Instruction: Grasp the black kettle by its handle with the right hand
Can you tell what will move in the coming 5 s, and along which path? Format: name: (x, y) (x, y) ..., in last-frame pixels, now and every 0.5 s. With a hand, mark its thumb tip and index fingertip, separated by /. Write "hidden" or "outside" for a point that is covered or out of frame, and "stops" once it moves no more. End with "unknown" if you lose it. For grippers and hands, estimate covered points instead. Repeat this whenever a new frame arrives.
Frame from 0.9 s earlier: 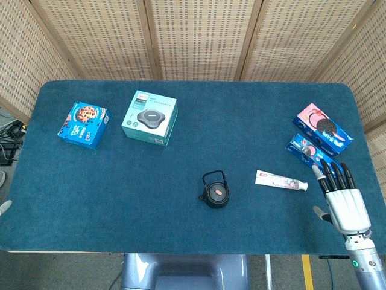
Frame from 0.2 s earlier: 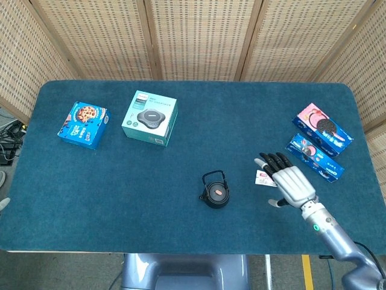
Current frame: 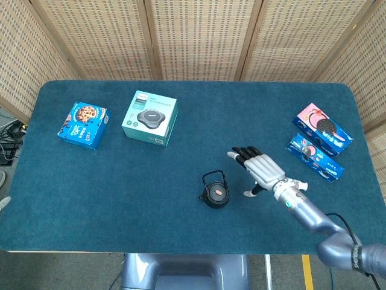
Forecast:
black kettle: (215, 192) (215, 192) (215, 192) (217, 197) (219, 201) (219, 201) (219, 201) (219, 201) (220, 203) (218, 208) (220, 207)
right robot hand: (244, 193)/(228, 153) (219, 191)/(208, 165) (215, 192)/(207, 171) (221, 202)/(211, 180) (234, 219)/(221, 198) (235, 229)/(220, 207) (234, 234)/(219, 213) (237, 237)/(223, 220) (235, 233)/(225, 218) (224, 229)/(225, 215) (212, 221)/(226, 208)

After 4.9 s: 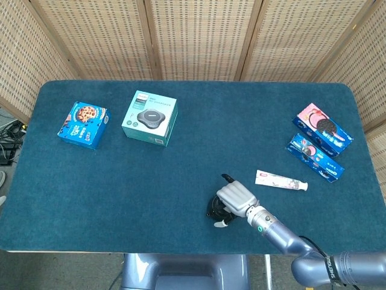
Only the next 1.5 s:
black kettle: (221, 208) (218, 203) (216, 200) (216, 196)
right robot hand: (215, 225)/(227, 210) (200, 205)/(222, 200) (199, 202)/(220, 197) (206, 199)/(220, 197)

